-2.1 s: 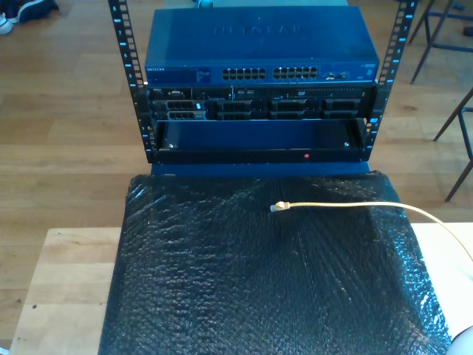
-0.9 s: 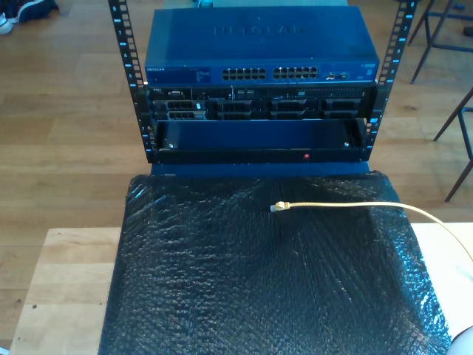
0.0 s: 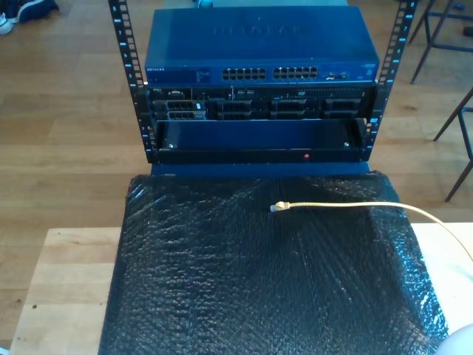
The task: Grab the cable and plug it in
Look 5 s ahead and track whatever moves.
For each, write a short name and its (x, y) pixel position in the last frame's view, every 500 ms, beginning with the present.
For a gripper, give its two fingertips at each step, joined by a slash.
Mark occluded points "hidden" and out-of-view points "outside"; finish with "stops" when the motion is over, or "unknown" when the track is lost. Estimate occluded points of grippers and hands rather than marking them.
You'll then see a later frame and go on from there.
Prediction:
robot's left gripper: outside outside outside outside outside (29, 293)/outside (36, 281)/outside (43, 278)/(5, 329) (58, 275)/(21, 324) (69, 274)/(33, 321) (75, 275)/(39, 321)
robot's right gripper: outside outside outside outside outside outside outside outside (472, 115)/(463, 76) (404, 124)/(397, 87) (355, 149)/(350, 114)

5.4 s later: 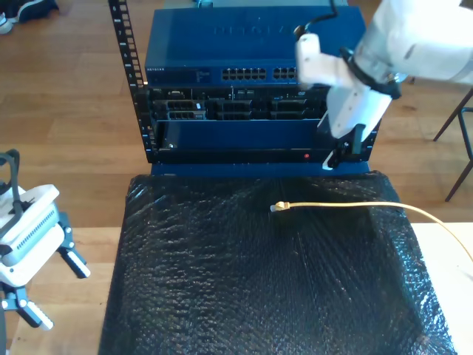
robot's left gripper: (78, 276)/(44, 322) (88, 272)/(56, 316) (98, 271)/(68, 314) (102, 274)/(74, 316) (103, 275)/(75, 318) (103, 277)/(76, 320) (104, 278)/(77, 320) (105, 280)/(77, 323) stops
robot's right gripper: (335, 164)/(330, 129) (311, 184)/(305, 149) (308, 198)/(301, 163) (294, 205)/(287, 170) (293, 213)/(286, 179) (294, 221)/(288, 189) (294, 219)/(289, 188) (298, 212)/(294, 184) (298, 212)/(294, 189) (298, 210)/(295, 193) (297, 209)/(294, 193)

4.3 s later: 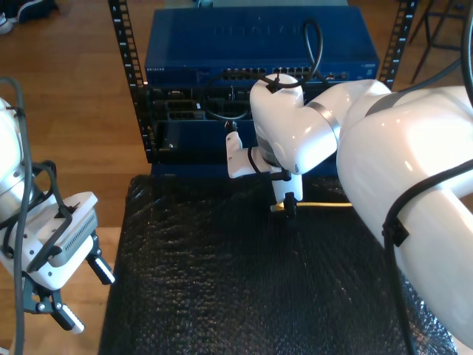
robot's right gripper: (297, 209)/(294, 189) (298, 210)/(295, 194) (298, 208)/(295, 193) (296, 211)/(293, 196) (296, 209)/(294, 198) (296, 207)/(294, 201) (297, 210)/(295, 201) (297, 209)/(295, 200) (299, 209)/(297, 201) (299, 207)/(298, 201) (299, 191)/(299, 185)

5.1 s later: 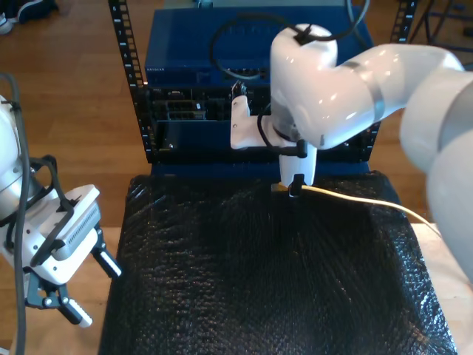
yellow ethernet cable: (384, 203) (395, 213) (399, 217) (398, 222) (395, 223) (392, 220) (388, 220) (386, 219) stops
robot's left gripper: (110, 276)/(84, 318) (136, 249)/(112, 294) (196, 200)/(181, 245) (218, 186)/(206, 229) (221, 178)/(212, 219) (228, 169)/(221, 211) (239, 153)/(234, 196) (242, 151)/(236, 193) (243, 152)/(239, 190) (244, 156)/(240, 191) (243, 162)/(242, 187)
robot's right gripper: (300, 189)/(300, 184) (305, 186)/(305, 180) (309, 195)/(309, 188) (307, 197)/(307, 190) (301, 194)/(301, 187) (292, 186)/(292, 179) (283, 186)/(283, 178) (278, 178)/(278, 171) (274, 178)/(274, 171) stops

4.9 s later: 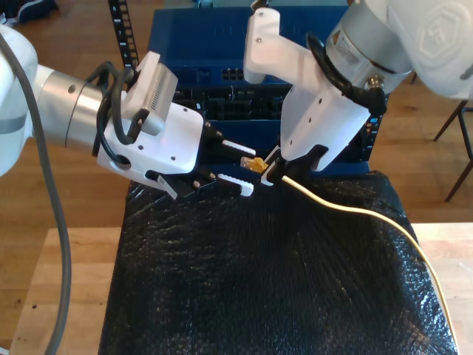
yellow ethernet cable: (384, 219) (384, 219) (384, 220) (384, 220) (384, 220) (384, 220) (384, 220) (385, 221) (384, 222) (380, 219) (376, 213)
robot's left gripper: (245, 160)/(242, 188) (244, 162)/(242, 185) (246, 163)/(246, 181) (245, 166)/(245, 179) (247, 164)/(247, 175) (248, 167)/(248, 173) (248, 167)/(248, 173) (257, 163)/(257, 167) (266, 160)/(266, 164) (253, 148)/(251, 151) (250, 150)/(247, 153)
robot's right gripper: (273, 177)/(274, 170) (273, 177)/(273, 170) (272, 178)/(272, 171) (272, 178)/(272, 171) (272, 178)/(272, 171) (271, 178)/(272, 171) (278, 183)/(279, 152) (298, 168)/(290, 111) (310, 159)/(296, 88) (324, 160)/(312, 79) (291, 170)/(275, 88)

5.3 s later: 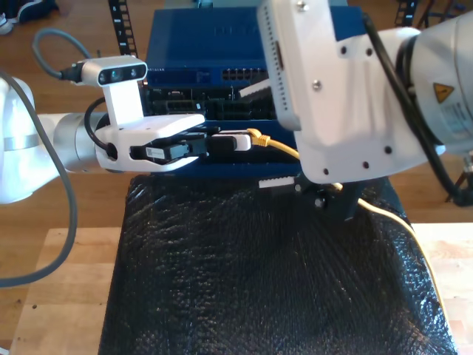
robot's left gripper: (247, 145)/(243, 147) (238, 135)/(233, 136) (236, 137)/(231, 138) (234, 138)/(229, 139) (234, 140)/(229, 140) stops
robot's right gripper: (272, 178)/(256, 95) (279, 162)/(271, 78) (278, 168)/(272, 85) (272, 171)/(267, 89) (270, 150)/(267, 103) (265, 154)/(261, 113) (262, 155)/(258, 116) (254, 149)/(251, 118) (252, 148)/(249, 120) stops

